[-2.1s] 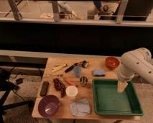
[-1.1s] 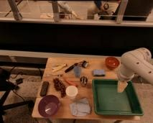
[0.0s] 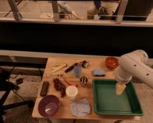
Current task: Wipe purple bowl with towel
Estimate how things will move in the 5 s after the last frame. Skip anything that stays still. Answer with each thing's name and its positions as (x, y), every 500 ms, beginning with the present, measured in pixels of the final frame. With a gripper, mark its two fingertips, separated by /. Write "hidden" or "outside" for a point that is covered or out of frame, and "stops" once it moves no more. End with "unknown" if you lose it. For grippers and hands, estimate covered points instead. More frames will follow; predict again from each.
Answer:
light blue-grey towel: (80, 108) (80, 108) (80, 108) (80, 108) (80, 108) (80, 108) (80, 108) (80, 108) (80, 108) (79, 109) (78, 112)
robot's right gripper: (118, 92)/(113, 74) (107, 103)/(100, 84) (101, 113)/(92, 93) (100, 114)/(92, 94) (88, 121)/(79, 102) (85, 117)/(76, 100) (87, 116)/(78, 99) (87, 118)/(78, 101) (87, 119)/(78, 102) (86, 117)/(79, 104) (83, 112)/(81, 109)

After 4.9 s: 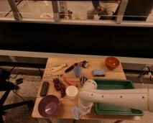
light blue-grey towel: (78, 112) (78, 112) (78, 112) hidden hidden (48, 119) (47, 117) stops
robot's right gripper: (84, 113)/(80, 108) (82, 112)/(81, 109) (83, 111)/(81, 107) (73, 120)/(71, 116) outside/(58, 122) (54, 117)/(51, 114) (53, 115)/(50, 112) stops

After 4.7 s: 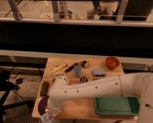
light blue-grey towel: (47, 117) (46, 116) (46, 115) (46, 109) (46, 105) (45, 104) (42, 106) (39, 111) (38, 116) (41, 118) (47, 115)
robot's right gripper: (53, 115)/(50, 112) (53, 115)/(50, 112) (51, 111)/(48, 109) (50, 106)/(47, 104) (52, 101)/(49, 99) (49, 100)/(47, 98) (46, 101)/(43, 100) (44, 107)/(41, 105) (41, 113)/(38, 111) (47, 115)/(44, 112) (53, 111)/(50, 109)

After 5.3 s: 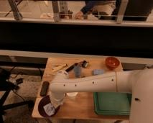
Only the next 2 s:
light blue-grey towel: (50, 109) (44, 106) (38, 107) (36, 115) (41, 119)
robot's right gripper: (55, 106)/(52, 104) (49, 102)/(47, 100) (41, 103)/(39, 101) (40, 111)/(37, 109) (45, 116)/(42, 114)

